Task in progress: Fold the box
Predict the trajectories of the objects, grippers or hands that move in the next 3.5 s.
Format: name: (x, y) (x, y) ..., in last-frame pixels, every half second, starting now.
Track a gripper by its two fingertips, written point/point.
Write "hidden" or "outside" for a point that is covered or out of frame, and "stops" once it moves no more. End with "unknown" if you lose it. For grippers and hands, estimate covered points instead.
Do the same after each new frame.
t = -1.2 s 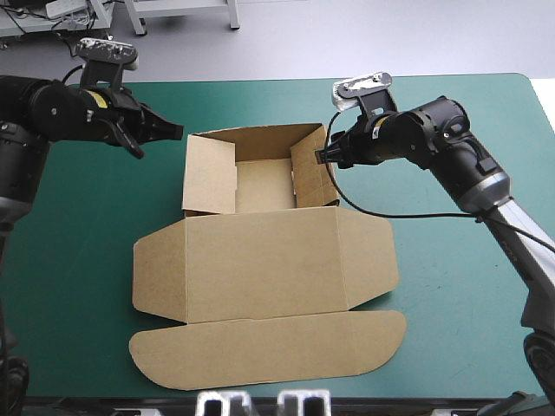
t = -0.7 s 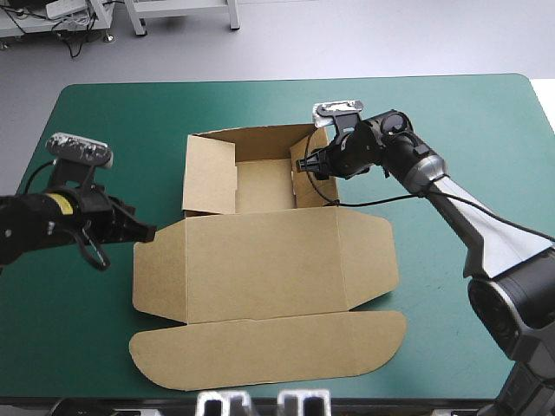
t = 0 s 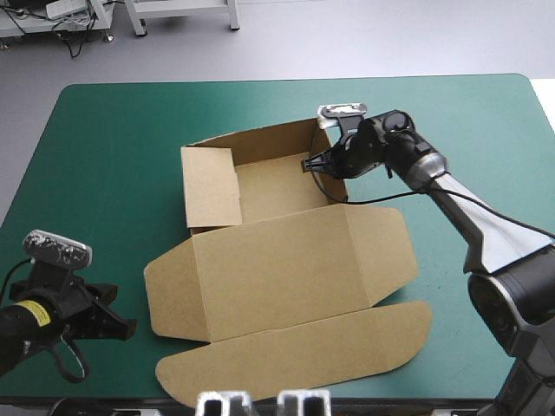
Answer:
brown cardboard box: (281, 263) (381, 239) (447, 237) (438, 250) stops
left gripper: (127, 326)/(114, 290) (122, 358)/(104, 321) (121, 372)/(101, 335) (120, 372)/(101, 334) (122, 369)/(103, 330) (130, 366)/(112, 321) (132, 377)/(117, 326) (132, 379)/(117, 328)
right gripper: (328, 171)/(336, 169) (446, 154)/(453, 153) (529, 161)/(536, 160) (510, 174)/(520, 173) (520, 153)/(541, 154) (504, 198)/(537, 197) (465, 320)/(508, 310) (468, 340)/(516, 334)

